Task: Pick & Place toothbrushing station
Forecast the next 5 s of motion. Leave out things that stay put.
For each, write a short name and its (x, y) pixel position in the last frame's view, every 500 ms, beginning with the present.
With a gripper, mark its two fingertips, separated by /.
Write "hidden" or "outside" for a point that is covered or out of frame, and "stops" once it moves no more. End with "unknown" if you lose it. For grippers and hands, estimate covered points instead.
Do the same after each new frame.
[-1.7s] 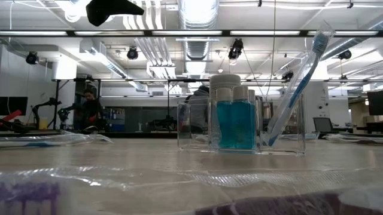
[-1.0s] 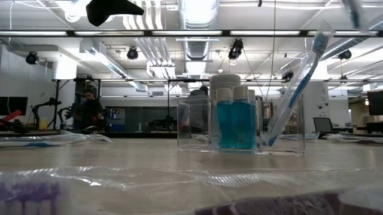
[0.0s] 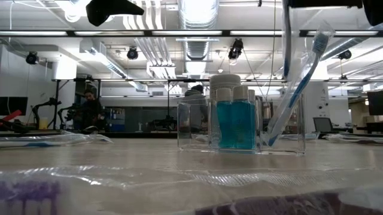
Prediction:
wrapped light-blue toothbrush: (297, 90) (296, 92) (294, 94) (293, 96) stops
wrapped blue and white toothbrush: (289, 25) (285, 33) (281, 40) (277, 48) (278, 66) (278, 82) (270, 86) (263, 89) (260, 91) stops
robot's right gripper: (291, 5)/(291, 5) (286, 43)/(286, 43) (282, 22)/(282, 22) (277, 36)/(277, 36) (279, 59)/(279, 59) (277, 68)/(280, 69) (272, 42)/(278, 46) (274, 8)/(279, 12) outside (287, 1)/(291, 5) (301, 37)/(306, 37)

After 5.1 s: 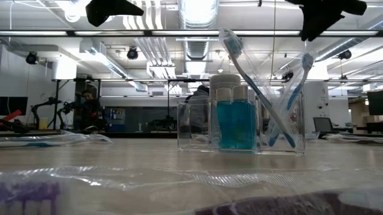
wrapped blue and white toothbrush: (292, 137) (292, 137) (292, 137) (292, 137) (292, 137) (289, 135) (288, 128) (287, 121) (292, 91) (297, 61) (294, 36)
robot's right gripper: (304, 41)/(310, 41) (303, 60)/(312, 60) (298, 92)/(307, 94) (303, 120)/(312, 118) (306, 136)/(314, 133) (308, 142)/(314, 140) (309, 141)/(310, 141) (310, 126)/(311, 126) (311, 92)/(311, 92) (322, 72)/(322, 72) (329, 56)/(328, 57)

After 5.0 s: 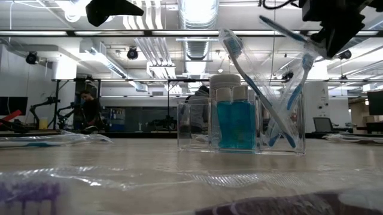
wrapped blue and white toothbrush: (294, 36) (291, 10) (291, 8) (286, 12) (279, 12) (272, 12) (271, 7) (269, 7) (268, 5) (266, 3) (259, 4)
robot's left gripper: (142, 13)/outside (142, 13)/outside (142, 13)/outside (143, 13)/outside outside (179, 0)/outside outside outside outside outside outside
robot's right gripper: (329, 56)/(328, 57) (315, 27)/(314, 29) (315, 28)/(314, 30) (313, 31)/(312, 32) (300, 28)/(299, 30) (298, 39)/(297, 41) (290, 22)/(288, 24) (286, 20)/(285, 22) (283, 16)/(281, 18) (275, 9)/(274, 10) (270, 16)/(269, 17)

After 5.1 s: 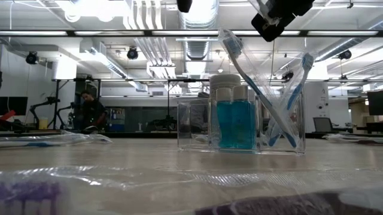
wrapped blue and white toothbrush: (258, 4) (258, 3) (258, 2) (257, 2) (257, 2) (253, 5) stops
robot's right gripper: (271, 15)/(269, 16) (269, 8)/(267, 10) (269, 8)/(267, 10) (268, 8)/(267, 10) (268, 8)/(267, 10) (262, 16)/(260, 19) (263, 14)/(259, 22) (259, 18)/(255, 28) (260, 15)/(255, 30) (259, 17)/(255, 28) (261, 14)/(257, 26)

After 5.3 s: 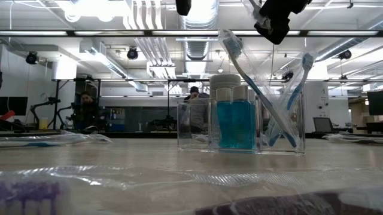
wrapped blue and white toothbrush: (252, 7) (252, 6) (253, 6) (261, 3) hidden hidden hidden hidden hidden hidden hidden
robot's right gripper: (262, 13)/(258, 25) (262, 9)/(257, 21) outside/(260, 7) outside/(292, 10) outside outside outside outside outside outside/(250, 6) outside

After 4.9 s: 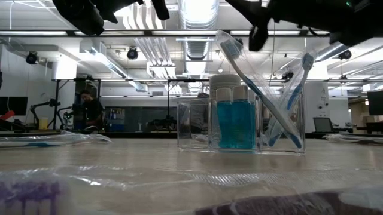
robot's right gripper: outside outside outside outside/(227, 5) (227, 1)/(226, 14) outside/(231, 2) outside outside outside outside outside

